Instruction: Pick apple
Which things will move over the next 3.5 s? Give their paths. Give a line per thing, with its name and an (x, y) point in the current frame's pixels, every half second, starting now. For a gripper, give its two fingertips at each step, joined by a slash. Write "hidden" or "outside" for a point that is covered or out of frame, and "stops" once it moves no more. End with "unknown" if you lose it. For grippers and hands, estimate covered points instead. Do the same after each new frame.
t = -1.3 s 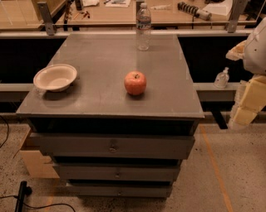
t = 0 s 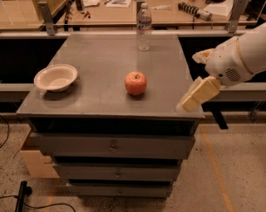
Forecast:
robot gripper: (178, 109)/(193, 57) (157, 104)/(173, 57) (149, 103)/(165, 56) (142, 105)/(157, 60) (138, 105)/(153, 63) (135, 101)/(148, 66) (128, 95)/(136, 73) (126, 94)/(134, 72)

